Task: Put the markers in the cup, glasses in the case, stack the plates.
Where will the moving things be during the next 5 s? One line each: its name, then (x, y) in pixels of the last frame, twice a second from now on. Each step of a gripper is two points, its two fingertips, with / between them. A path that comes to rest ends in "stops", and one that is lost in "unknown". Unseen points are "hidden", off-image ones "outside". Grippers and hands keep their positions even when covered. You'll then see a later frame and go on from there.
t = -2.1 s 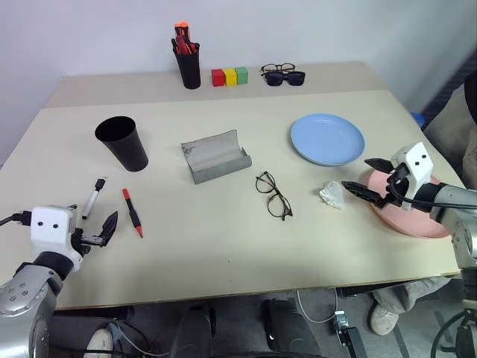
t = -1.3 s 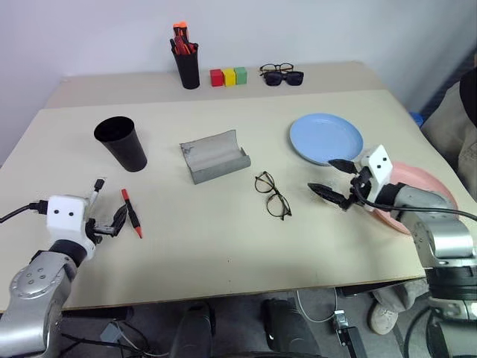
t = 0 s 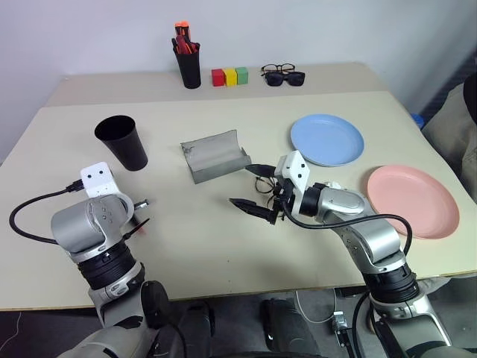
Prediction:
red and black marker: (132, 213) (170, 136) (102, 77) (117, 115) (132, 139) (127, 139) (127, 139) (127, 139) (127, 139) hidden hidden
white marker with black cap: hidden hidden hidden hidden (93, 198) hidden hidden hidden (103, 92) hidden hidden
left gripper: (123, 209)/(132, 209) (167, 122)/(175, 122) (95, 65)/(102, 64) (90, 92)/(110, 88) (78, 128)/(115, 121) (75, 189)/(109, 190) (64, 178)/(83, 177) (72, 128)/(80, 126) (94, 74)/(106, 73) (96, 82)/(132, 81) (155, 97)/(189, 110)
right gripper: (229, 199)/(244, 167) (221, 195)/(237, 161) (206, 181)/(223, 146) (201, 181)/(219, 147) (200, 183)/(218, 149) (200, 185)/(218, 151) (202, 185)/(220, 152) (202, 184)/(220, 151) (201, 182)/(220, 149) (206, 181)/(224, 149) (226, 182)/(245, 150)

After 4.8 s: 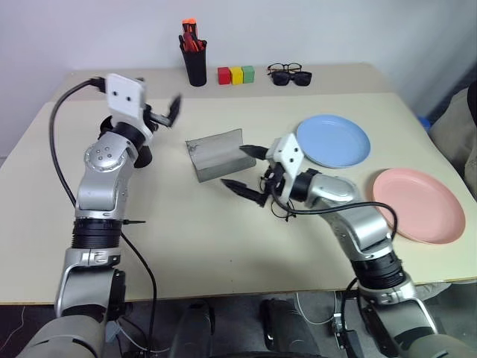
gray glasses case: (215, 157) (218, 157) (221, 157) (216, 191) (212, 192) stops
round thin-framed glasses: (274, 195) (274, 195) (274, 195) (278, 195) (276, 194) (278, 193) (278, 193) (278, 193) (266, 179) (216, 163) (210, 192)
left gripper: (140, 78)/(180, 94) (179, 125)/(202, 135) (217, 171)/(223, 176) (209, 203)/(211, 215) (198, 185)/(205, 208) (165, 190)/(182, 208) (180, 202)/(196, 224) (190, 205)/(205, 228) (181, 207)/(197, 229) (146, 202)/(166, 218) (140, 196)/(162, 212)
right gripper: (220, 179)/(238, 147) (236, 186)/(255, 154) (253, 192)/(271, 160) (268, 195)/(289, 175) (273, 192)/(285, 183) (271, 173)/(276, 169) (274, 189)/(286, 178) (272, 195)/(281, 187) (261, 179)/(264, 175) (212, 164)/(215, 158) (206, 191)/(211, 174)

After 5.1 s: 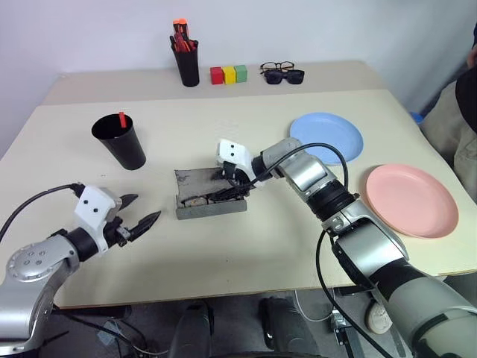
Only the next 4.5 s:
gray glasses case: (211, 192) (211, 192) (209, 195) (209, 204) (209, 210) (209, 216) stops
blue plate: (327, 139) (327, 139) (327, 139) (329, 139) (331, 137) (337, 137) (395, 160) (416, 202) stops
left gripper: (139, 195)/(162, 211) (195, 134)/(198, 137) (207, 162)/(212, 165) (205, 171)/(210, 175) (204, 180)/(208, 184) (203, 187)/(206, 191) (217, 178)/(221, 181) (220, 177)/(224, 181) (214, 177)/(218, 180) (218, 170)/(222, 173)
right gripper: (205, 197)/(210, 177) (232, 196)/(247, 164) (255, 197)/(271, 167) (276, 182)/(288, 160) (300, 167)/(307, 153) (322, 154)/(326, 147) (359, 172)/(371, 159) (344, 197)/(361, 182) (355, 192)/(363, 187) (395, 186)/(405, 180)

